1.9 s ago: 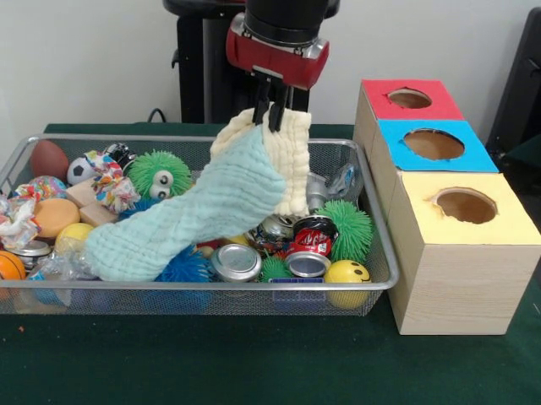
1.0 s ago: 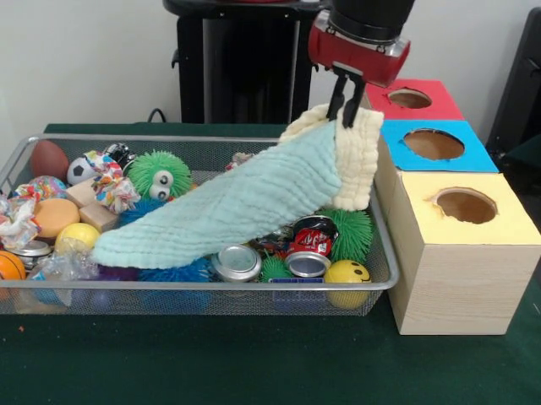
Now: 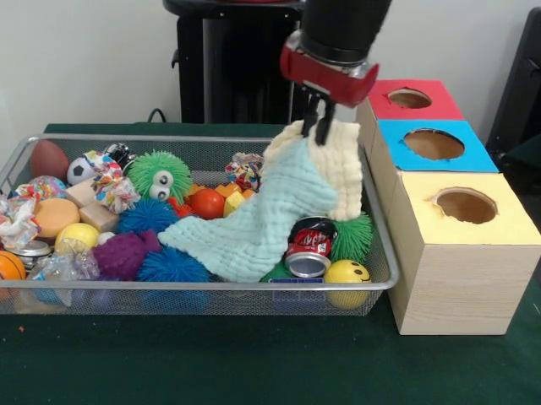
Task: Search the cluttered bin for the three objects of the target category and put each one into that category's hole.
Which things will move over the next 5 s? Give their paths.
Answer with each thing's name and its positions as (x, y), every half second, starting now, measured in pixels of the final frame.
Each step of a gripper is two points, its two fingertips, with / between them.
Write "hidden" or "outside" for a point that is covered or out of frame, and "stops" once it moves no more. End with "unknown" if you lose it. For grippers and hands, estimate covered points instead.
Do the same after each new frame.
light blue cloth: (255, 217) (198, 211) (149, 194) (146, 196) (145, 198) (122, 193) (93, 180) (77, 168) (85, 181) (85, 186) (80, 193)
cream cloth: (318, 167) (215, 163) (151, 148) (146, 150) (142, 152) (116, 143) (83, 119) (64, 104) (80, 125) (89, 139) (98, 156)
blue spiky ball: (149, 224) (149, 224) (149, 224) (149, 224) hidden (167, 227) stops
gripper: (307, 141)/(307, 141) (172, 132)/(172, 132) (103, 112)/(103, 112) (108, 117)/(108, 117) (109, 121)/(109, 121) (66, 113)/(66, 113) (26, 79)/(26, 79) (15, 64)/(15, 64) (50, 88)/(50, 88) (71, 108)/(71, 108) (87, 118)/(63, 106)

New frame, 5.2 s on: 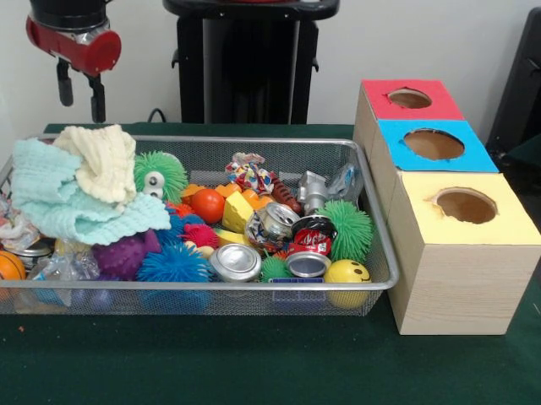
gripper: (89, 119)/(65, 107) (109, 124)/(84, 112) (189, 146)/(161, 136) (205, 170)/(176, 161) (199, 191)/(171, 182) (187, 221)/(160, 211) (184, 249)/(158, 239) (186, 256)/(161, 246) (190, 258)/(165, 246) (179, 255)/(178, 255) (178, 257)/(178, 257)

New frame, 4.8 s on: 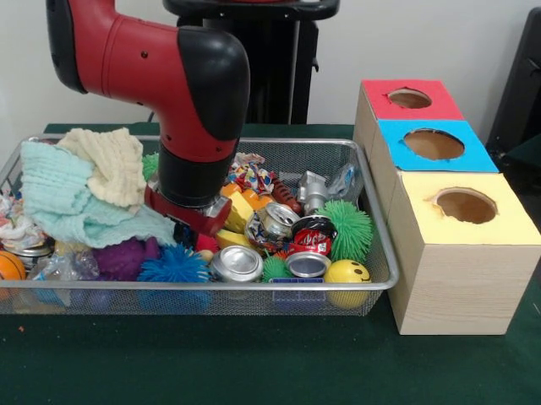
small pink spiky ball: (203, 244) (203, 244) (205, 241) (207, 238) (210, 236) (217, 233) (223, 219) (234, 205) (242, 201) stops
blue spiky ball: (168, 235) (168, 234) (170, 233) (172, 229) (174, 227) (178, 225) (185, 217) (195, 202) (201, 191) stops
yellow plush duck: (202, 260) (202, 260) (202, 260) (202, 259) (202, 259) (203, 258) (203, 256) (204, 246) stops
gripper: (179, 257)/(179, 257) (179, 256)/(179, 256) (184, 249)/(184, 249) (189, 234)/(189, 234) (192, 233)/(192, 233) (200, 226)/(200, 226) (210, 205)/(210, 205) (219, 185)/(219, 185) (234, 175)/(234, 175) stops

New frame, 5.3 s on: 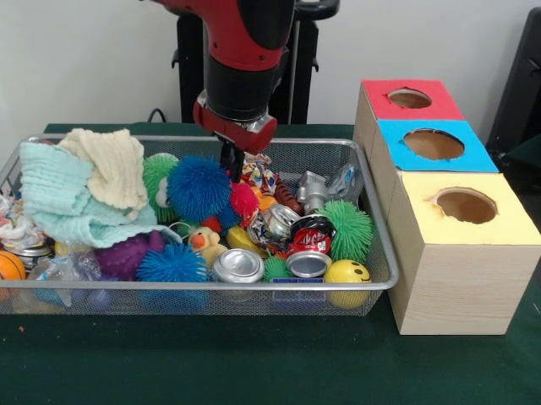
small pink spiky ball: (242, 200) (240, 202) (242, 206) stops
blue spiky ball: (200, 188) (195, 193) (192, 201) (189, 208) (186, 213) (184, 216) (181, 221) (179, 224) (180, 223) (180, 223) (178, 227)
yellow plush duck: (207, 246) (207, 247) (208, 249) (209, 251) (210, 252) (210, 253) (210, 256) (211, 257) (211, 257) (210, 258) (209, 261)
gripper: (226, 178)/(226, 178) (218, 184)/(218, 184) (228, 194)/(205, 181) (229, 195)/(205, 182) (227, 208)/(203, 194) (214, 237)/(189, 221) (196, 265)/(170, 249) (192, 275)/(166, 259) (192, 266)/(166, 250) (199, 264)/(174, 249) (193, 286)/(169, 271)

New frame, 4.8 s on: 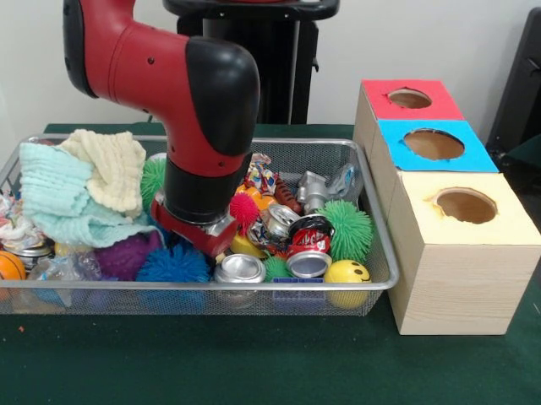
blue spiky ball: (178, 227) (177, 228) (178, 226) (181, 223) (183, 221) (185, 222) (185, 222) (184, 221) (184, 221) (183, 220) (177, 216)
yellow plush duck: (210, 261) (209, 262) (210, 261) (212, 259) (216, 257) (223, 255) (224, 254) (226, 251) (228, 249) (228, 246) (220, 239)
gripper: (196, 281)/(171, 266) (193, 287)/(169, 272) (196, 285)/(172, 270) (206, 286)/(181, 272) (207, 284)/(190, 274) (205, 280)/(205, 280) (205, 280)/(205, 280) (209, 272)/(209, 272) (213, 263)/(213, 263) (212, 261)/(212, 261) (200, 243)/(200, 243)

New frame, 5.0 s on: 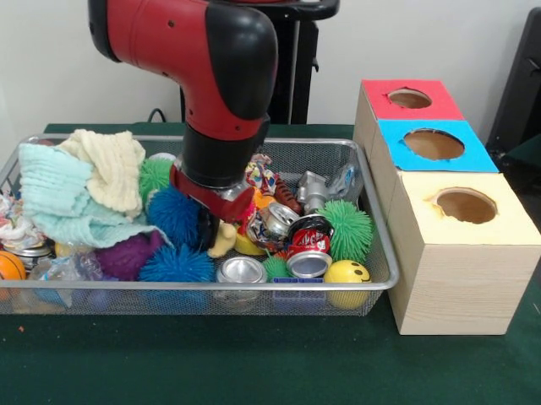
cream cloth: (108, 170) (99, 163) (96, 160) (99, 161) stops
small pink spiky ball: (239, 213) (224, 215) stops
blue spiky ball: (177, 216) (141, 193) (140, 191) (144, 205) (145, 209) (145, 209) (145, 209) (143, 202) (147, 205) (153, 207) (155, 208)
yellow plush duck: (220, 239) (177, 227) (179, 227) (193, 235) (197, 238) (198, 238) (199, 238) (196, 237) stops
green spiky ball with eyes: (162, 184) hidden hidden (153, 175) stops
gripper: (198, 242)/(198, 242) (149, 218)/(149, 218) (151, 217)/(151, 217) (161, 251)/(161, 251) (161, 251)/(157, 249) (160, 251)/(156, 249) (161, 250)/(157, 248) (161, 239)/(152, 233) (159, 211)/(143, 203) (178, 217)/(154, 205) (216, 230)/(190, 218)

